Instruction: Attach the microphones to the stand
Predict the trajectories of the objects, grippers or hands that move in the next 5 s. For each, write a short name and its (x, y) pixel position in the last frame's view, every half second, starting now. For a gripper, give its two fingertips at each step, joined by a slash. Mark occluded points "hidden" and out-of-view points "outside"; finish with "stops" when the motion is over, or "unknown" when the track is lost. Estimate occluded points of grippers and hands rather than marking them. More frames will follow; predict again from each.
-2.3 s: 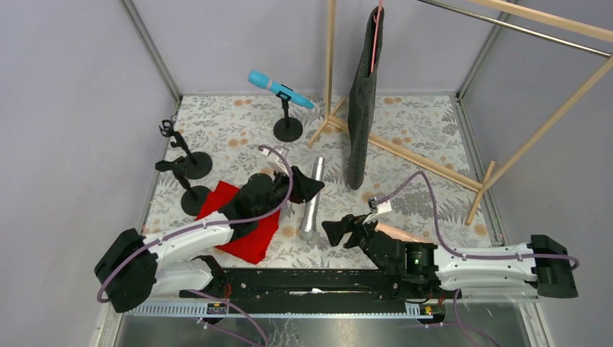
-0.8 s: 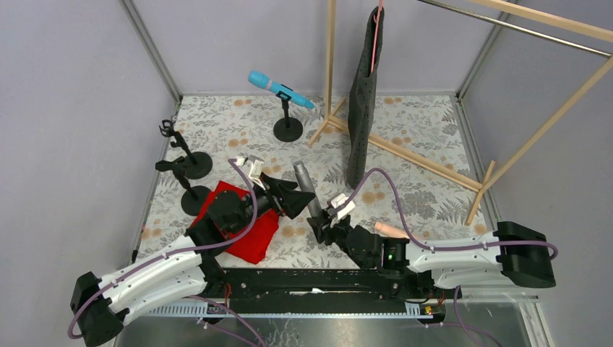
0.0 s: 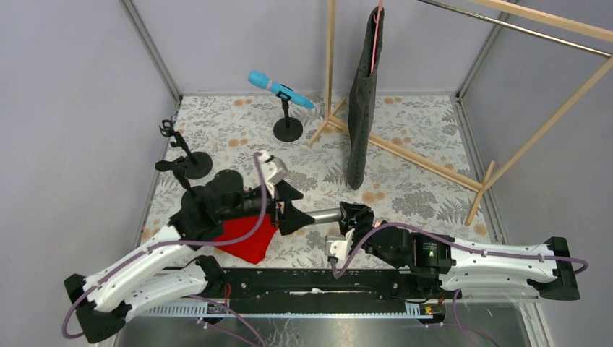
silver microphone: (333, 215) (331, 217) (329, 217) (329, 200) (325, 184) (322, 173) (329, 181) (331, 184) (337, 184) (346, 183) (351, 185)
robot's left gripper: (305, 196)/(315, 218) (317, 220)/(322, 237) (319, 224)/(322, 231) (320, 216)/(324, 222) (314, 192)/(319, 197) (314, 188)/(319, 194) (321, 198)/(325, 204) (322, 200)/(325, 207) (313, 191)/(325, 200) (251, 190)/(278, 181) (216, 191)/(241, 175)
robot's right gripper: (339, 215)/(340, 203) (341, 214)/(340, 202) (342, 211)/(341, 200) (337, 216)/(346, 188) (340, 199)/(361, 181) (334, 185)/(347, 185) (334, 165)/(343, 169) (325, 171)/(330, 173) (333, 172)/(337, 174) (350, 176)/(355, 178) (354, 178)/(359, 180)

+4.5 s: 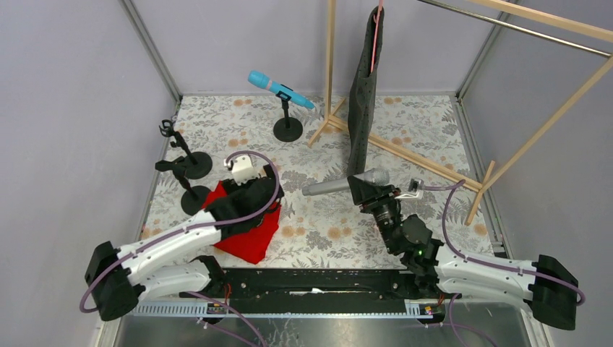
silver microphone: (347, 183) (351, 185) (349, 185) (336, 192) (326, 200) (322, 203) (321, 201) (320, 200) (325, 199) (350, 192) (357, 195)
robot's left gripper: (247, 190)/(274, 180) (216, 192)/(241, 175) (250, 179)/(274, 177) (313, 196)/(327, 220) (328, 211)/(331, 221) (332, 215)/(334, 223) (328, 207)/(332, 214) (327, 206)/(331, 213) (324, 201)/(334, 219) (296, 187)/(318, 198) (237, 185)/(264, 177)
robot's right gripper: (350, 176)/(355, 177) (354, 178)/(360, 180) (349, 176)/(358, 176) (328, 191)/(337, 187) (316, 199)/(324, 194) (305, 196)/(321, 187) (304, 194)/(319, 185) (308, 189)/(319, 182) (312, 189)/(320, 184) (344, 179)/(354, 176) (355, 182)/(366, 180)

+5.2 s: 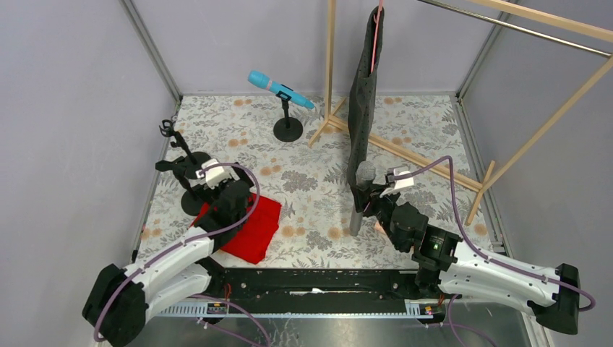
silver microphone: (361, 197) (358, 202) (354, 204) (349, 206) (346, 207) (344, 208) (344, 208) (345, 207) (354, 203) (375, 203) (387, 203)
black microphone stand: (188, 190) (188, 190) (183, 191) (182, 191) (182, 191) (183, 189) (185, 184) (187, 180) (206, 164) (270, 169) (327, 217)
robot's left gripper: (213, 184)/(238, 170) (194, 182)/(217, 165) (188, 183)/(210, 167) (193, 192)/(215, 176) (178, 196)/(200, 178) (172, 192)/(191, 174) (179, 179)/(188, 171) (180, 174)/(185, 170) (197, 156)/(204, 153) (272, 155)/(278, 157) (333, 206)/(337, 212)
robot's right gripper: (353, 185)/(363, 182) (349, 191)/(359, 188) (344, 193)/(355, 190) (337, 195)/(347, 192) (333, 196)/(343, 193) (334, 196)/(344, 193) (334, 196)/(344, 192) (334, 196)/(344, 192) (343, 190)/(353, 187) (368, 189)/(378, 187) (378, 190)/(388, 188)

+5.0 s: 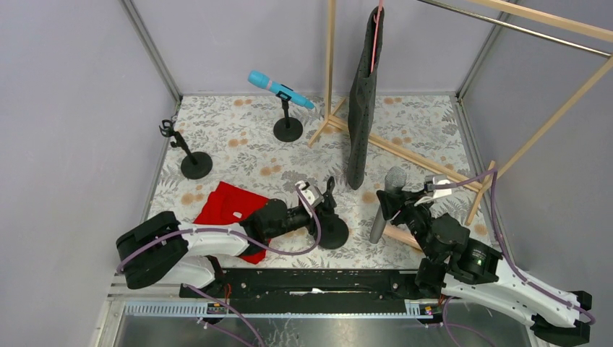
silver microphone: (388, 203) (392, 205) (391, 206) (390, 207) (387, 207) (383, 207) (379, 204) (374, 200) (372, 199) (360, 190) (354, 181)
robot's left gripper: (335, 208)/(338, 213) (338, 214)/(341, 220) (331, 205)/(342, 221) (331, 206)/(342, 215) (333, 205)/(339, 209) (338, 207)/(341, 213) (333, 206)/(341, 223) (314, 199)/(331, 223) (307, 194)/(326, 217) (306, 190)/(325, 215) (312, 181)/(331, 207)
robot's right gripper: (378, 190)/(389, 188) (382, 192)/(392, 190) (383, 193)/(393, 191) (381, 194)/(391, 192) (379, 195)/(389, 194) (374, 194)/(385, 192) (372, 192)/(382, 190) (364, 191)/(374, 186) (364, 190)/(374, 185) (350, 188)/(360, 179) (346, 178)/(356, 169)

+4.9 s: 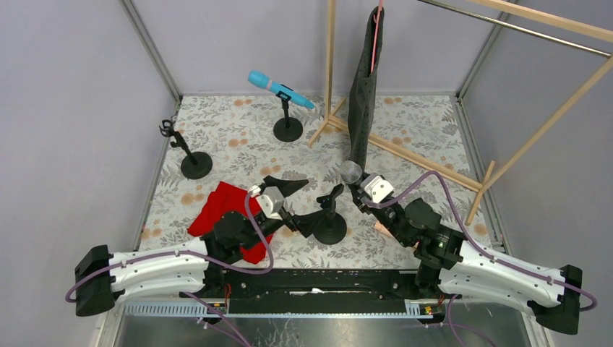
silver microphone: (354, 182) (350, 173) (348, 168) (345, 175) (344, 179) stops
robot's left gripper: (310, 182)/(330, 208) (319, 184)/(338, 210) (317, 182)/(337, 208) (320, 187)/(339, 211) (324, 192)/(338, 209) (326, 194)/(336, 207) (326, 194)/(336, 207) (326, 193)/(337, 205) (325, 190)/(340, 209) (331, 196)/(335, 201) (330, 195)/(336, 202)
robot's right gripper: (347, 179)/(357, 170) (347, 162)/(357, 152) (339, 167)/(345, 155) (337, 177)/(342, 163) (337, 182)/(341, 168) stops

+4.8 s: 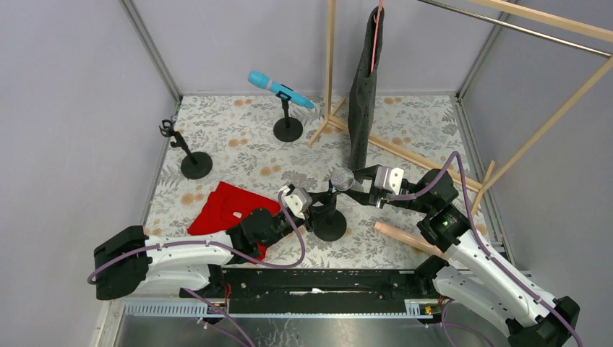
silver microphone: (342, 181) (340, 175) (335, 176) (333, 180) (332, 185) (332, 189) stops
black microphone stand: (329, 217) (329, 216) (330, 217) (331, 220) (332, 222) (332, 224) (332, 225) stops
robot's left gripper: (330, 195)/(336, 202) (330, 195)/(335, 203) (330, 196)/(335, 203) (331, 198)/(337, 206) (332, 200)/(338, 208) (333, 201)/(338, 209) (333, 204)/(338, 212) (333, 204)/(338, 212) (330, 199)/(339, 214) (321, 189)/(341, 213) (317, 192)/(336, 217)
robot's right gripper: (336, 186)/(339, 172) (339, 173)/(344, 160) (328, 178)/(331, 164) (327, 186)/(330, 172) (327, 192)/(328, 178) (327, 195)/(328, 182) (330, 199)/(331, 185) (330, 198)/(332, 185) (330, 199)/(332, 186) (331, 200)/(333, 187) (329, 206)/(335, 178)

